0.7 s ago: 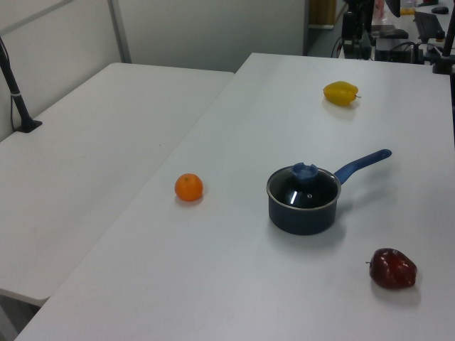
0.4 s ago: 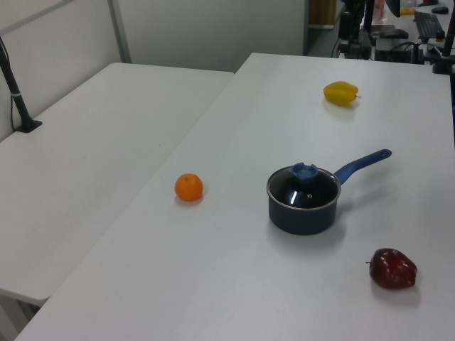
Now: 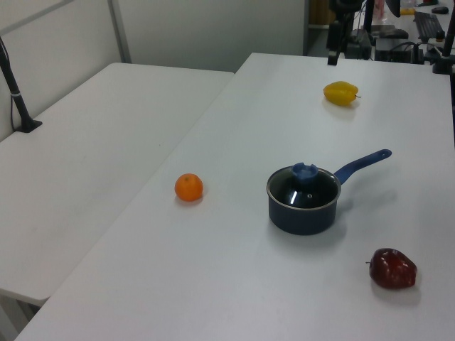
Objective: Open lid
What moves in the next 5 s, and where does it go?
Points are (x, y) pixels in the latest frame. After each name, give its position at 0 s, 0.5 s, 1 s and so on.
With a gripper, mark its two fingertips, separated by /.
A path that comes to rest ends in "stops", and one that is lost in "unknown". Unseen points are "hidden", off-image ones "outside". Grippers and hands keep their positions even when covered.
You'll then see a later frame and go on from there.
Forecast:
glass pot lid with blue knob: (304, 186) (304, 186) (304, 186) (304, 186) (304, 186) (304, 185) (303, 184) (303, 173) (302, 137) (319, 121) (326, 126)
black two-finger gripper: (332, 65)/(341, 52) (323, 108)/(331, 92) (315, 151)/(322, 131) (307, 168)/(315, 148) (303, 180)/(311, 159) (303, 181)/(309, 165) (303, 179)/(308, 164) (303, 168)/(309, 153) (301, 132)/(311, 121) (316, 116)/(326, 107) (322, 121)/(332, 112)

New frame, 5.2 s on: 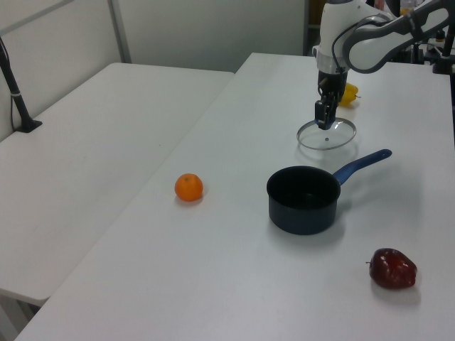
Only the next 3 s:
glass pot lid with blue knob: (326, 134) (334, 139) (338, 142) (340, 145) stops
black two-finger gripper: (322, 129)/(331, 119) (330, 134)/(338, 125) (335, 138)/(343, 129) (338, 142)/(348, 129) (336, 142)/(349, 125) (321, 121)/(334, 104) (314, 92)/(327, 74)

